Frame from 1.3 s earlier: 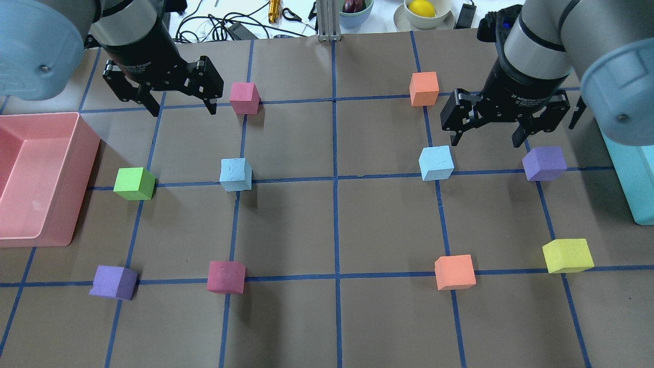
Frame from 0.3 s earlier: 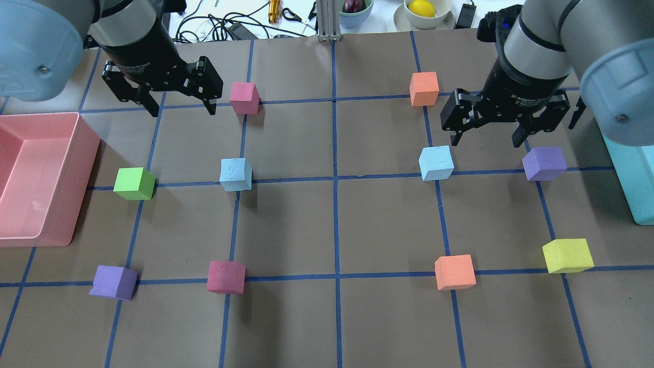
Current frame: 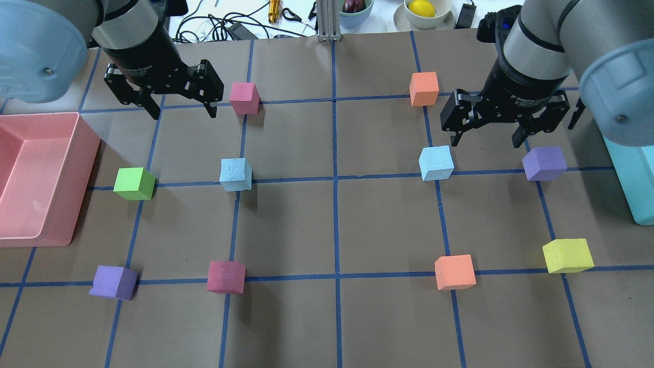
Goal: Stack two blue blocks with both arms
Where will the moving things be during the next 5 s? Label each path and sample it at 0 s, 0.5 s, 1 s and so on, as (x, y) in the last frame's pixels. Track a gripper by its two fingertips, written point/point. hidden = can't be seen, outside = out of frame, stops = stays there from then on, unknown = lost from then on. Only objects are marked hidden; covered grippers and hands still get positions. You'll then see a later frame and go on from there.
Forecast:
light blue block: (436, 163) (436, 163) (436, 163) (436, 163) (436, 163) (436, 163) (419, 170) (382, 183) (356, 206) (342, 223) (339, 227)
robot's left gripper: (162, 117)/(214, 115) (186, 140)/(231, 138) (211, 173)/(249, 172) (218, 176)/(254, 175) (222, 177)/(255, 175) (230, 175)/(250, 175) (227, 171)/(247, 171) (226, 169)/(247, 169) (226, 169)/(246, 169) stops
robot's right gripper: (455, 142)/(512, 143) (450, 144)/(502, 146) (429, 133)/(471, 134) (422, 144)/(460, 144) (421, 151)/(457, 149) (419, 162)/(453, 158) (423, 162)/(445, 160) (374, 175)/(398, 175) (342, 206)/(366, 207) (331, 222)/(355, 222) (327, 228)/(350, 228)

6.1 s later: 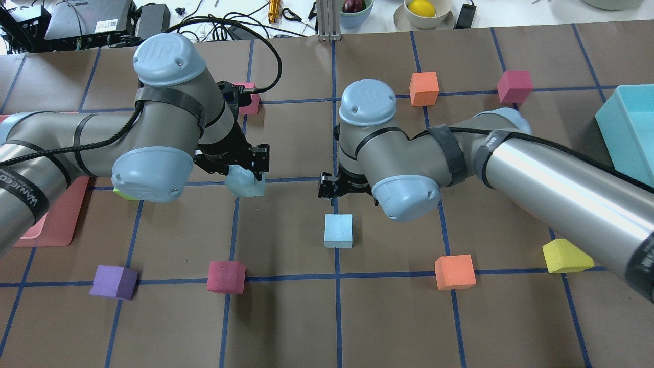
light blue block: (245, 180) (282, 193) (319, 206) (334, 217) stops
robot's left gripper: (236, 179)/(260, 178) (268, 193)/(292, 191) (308, 205)/(333, 202) (325, 216)/(349, 213) (328, 221)/(352, 219) (327, 223)/(351, 221) (326, 224)/(349, 222) (320, 225)/(351, 222) (316, 213)/(357, 209) (287, 185)/(333, 181) (198, 143)/(248, 143)
robot's right gripper: (337, 202)/(376, 202) (390, 175)/(435, 175) (421, 157)/(470, 156) (429, 143)/(481, 141) (438, 135)/(492, 131) (448, 133)/(503, 128) (457, 132)/(513, 127) (462, 138)/(518, 134) (460, 144)/(517, 141) stops

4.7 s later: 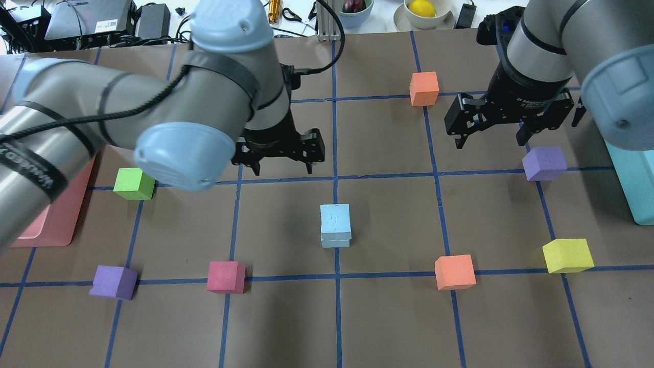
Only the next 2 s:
robot's left gripper: (261, 171)/(308, 169) (175, 132)/(226, 132) (153, 103)/(207, 103) (147, 100)/(201, 100) (145, 99)/(199, 100)

